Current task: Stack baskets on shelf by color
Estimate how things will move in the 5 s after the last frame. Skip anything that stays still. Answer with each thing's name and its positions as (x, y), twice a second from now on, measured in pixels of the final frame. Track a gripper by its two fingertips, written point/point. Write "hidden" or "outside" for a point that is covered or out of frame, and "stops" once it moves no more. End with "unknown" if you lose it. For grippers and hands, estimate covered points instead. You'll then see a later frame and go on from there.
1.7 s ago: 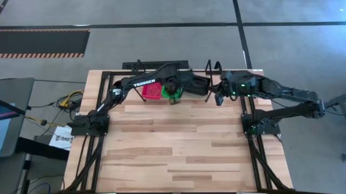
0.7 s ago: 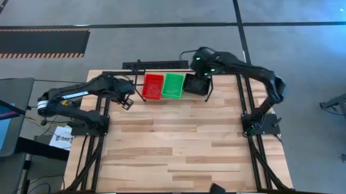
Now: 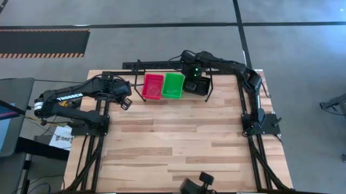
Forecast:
robot's left gripper: (120, 97)/(120, 97) (121, 97)/(121, 97) (121, 96)/(121, 96) (123, 96)/(123, 96) (124, 98)/(124, 98) (124, 98)/(124, 98) (125, 98)/(125, 98) stops
robot's right gripper: (192, 82)/(192, 82) (193, 73)/(193, 73) (202, 82)/(202, 82) (195, 88)/(197, 83) (195, 88)/(197, 83) (194, 89)/(197, 84) (195, 88)/(195, 88) (192, 90)/(192, 90) (186, 90)/(187, 90) (178, 86)/(180, 86) (181, 88)/(183, 88)

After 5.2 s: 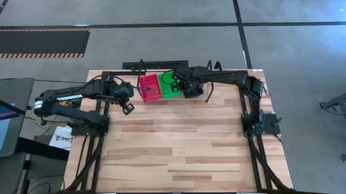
robot's right gripper: (181, 88)/(184, 88) (178, 83)/(184, 82) (190, 87)/(191, 87) (192, 83)/(192, 83) (188, 83)/(188, 83) (178, 91)/(178, 91) (179, 101)/(179, 101) (183, 94)/(183, 94) (175, 92)/(176, 92) (173, 86)/(173, 86) (174, 86)/(174, 86)

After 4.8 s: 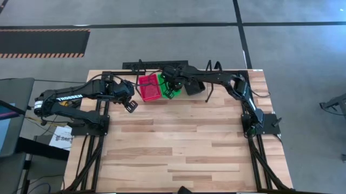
robot's right gripper: (173, 87)/(173, 87) (178, 84)/(178, 84) (177, 88)/(177, 88) (174, 93)/(174, 93) (166, 88)/(166, 88) (158, 89)/(158, 89) (154, 93)/(154, 93) (153, 92)/(153, 92) (158, 95)/(158, 95) (156, 91)/(156, 91) (169, 76)/(169, 76)

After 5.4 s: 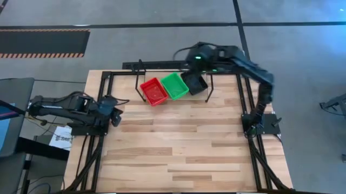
robot's left gripper: (123, 112)/(123, 112) (132, 121)/(132, 121) (134, 120)/(134, 120) (134, 115)/(134, 115) (130, 107)/(130, 107) (133, 113)/(133, 113) stops
robot's right gripper: (187, 70)/(187, 70) (217, 85)/(217, 84) (208, 115)/(208, 115) (211, 118)/(211, 118) (210, 112)/(210, 112) (208, 109)/(208, 109) (209, 103)/(209, 103) (212, 104)/(212, 104) (208, 110)/(208, 110) (214, 112)/(214, 111) (217, 111)/(216, 110)

